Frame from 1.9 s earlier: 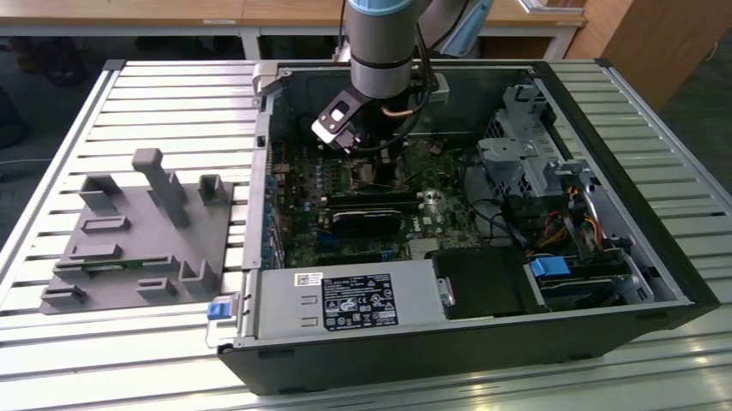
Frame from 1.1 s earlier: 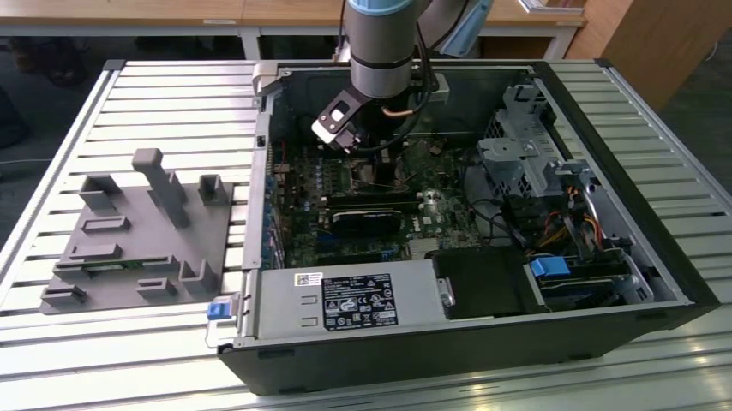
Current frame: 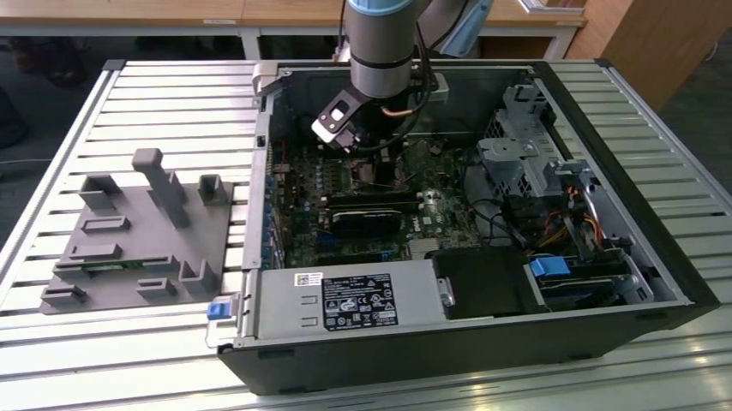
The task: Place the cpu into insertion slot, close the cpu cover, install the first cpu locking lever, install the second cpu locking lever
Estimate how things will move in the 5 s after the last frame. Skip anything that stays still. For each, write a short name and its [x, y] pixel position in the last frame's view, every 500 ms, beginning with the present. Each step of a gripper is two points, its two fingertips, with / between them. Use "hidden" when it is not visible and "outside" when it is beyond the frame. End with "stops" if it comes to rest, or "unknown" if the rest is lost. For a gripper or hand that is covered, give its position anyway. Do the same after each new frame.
gripper: [381, 194]/[376, 171] [381, 194]/[376, 170] [381, 192]/[376, 169] [381, 191]/[376, 167] [381, 189]/[377, 167] [380, 183]/[378, 171] [379, 178]/[378, 175] stops

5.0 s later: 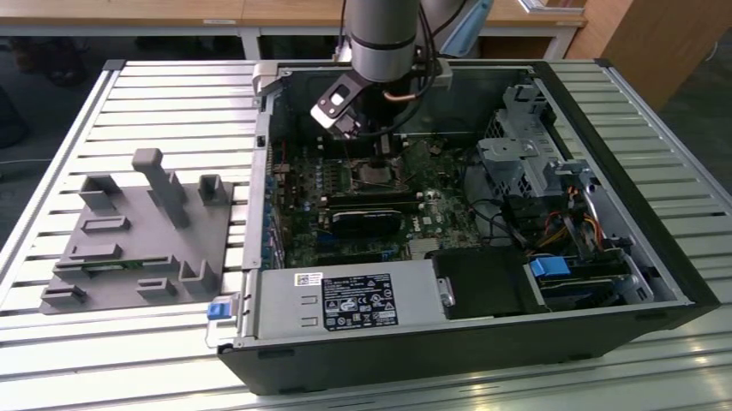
gripper: [379, 174]/[379, 174] [379, 173]/[379, 172] [379, 171]/[379, 170] [380, 168]/[380, 167] [380, 164]/[380, 164] [380, 162]/[380, 162] [381, 165]/[381, 164] [381, 161]/[381, 161] [386, 160]/[386, 159] [392, 159]/[392, 159] [399, 158]/[399, 158]

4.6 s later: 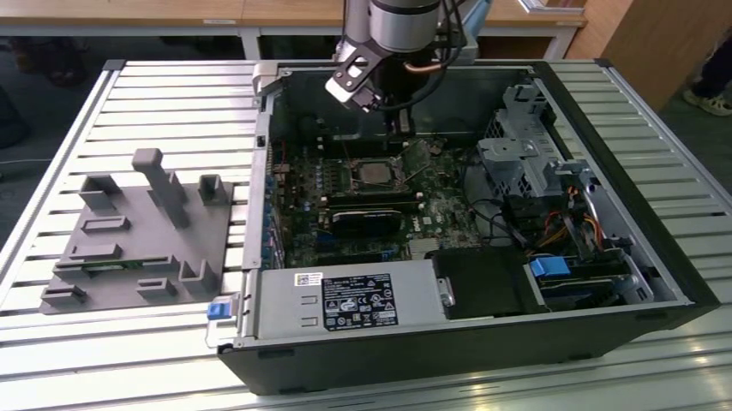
gripper: [394, 159]/[394, 158] [400, 158]/[400, 158] [402, 156]/[402, 155] [406, 155]/[406, 155] [411, 155]/[411, 155] [416, 155]/[416, 154] [419, 155]/[419, 154] [422, 155]/[422, 154] [424, 154]/[424, 154] stops

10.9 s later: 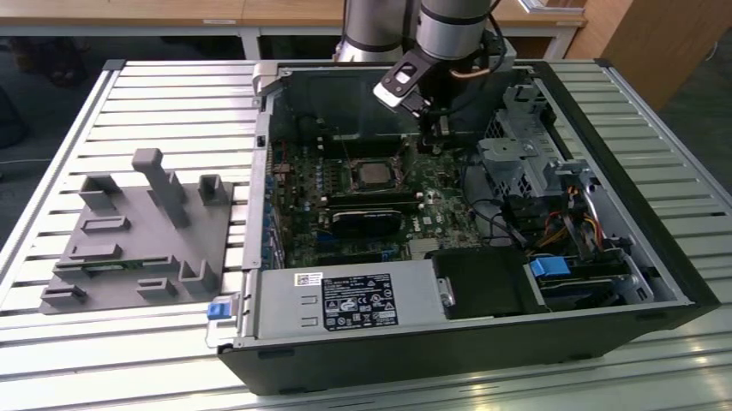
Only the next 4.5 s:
metal CPU socket cover: [405, 159] [401, 158] [397, 158] [385, 164] [375, 171] stops
gripper: [425, 160]/[425, 159] [418, 160]/[418, 160] [412, 161]/[412, 160] [407, 161]/[407, 161] [401, 162]/[401, 162] [396, 163]/[396, 163] [391, 165]/[391, 165] [390, 169]/[390, 168] [385, 171]/[385, 170] [376, 172]/[376, 172]

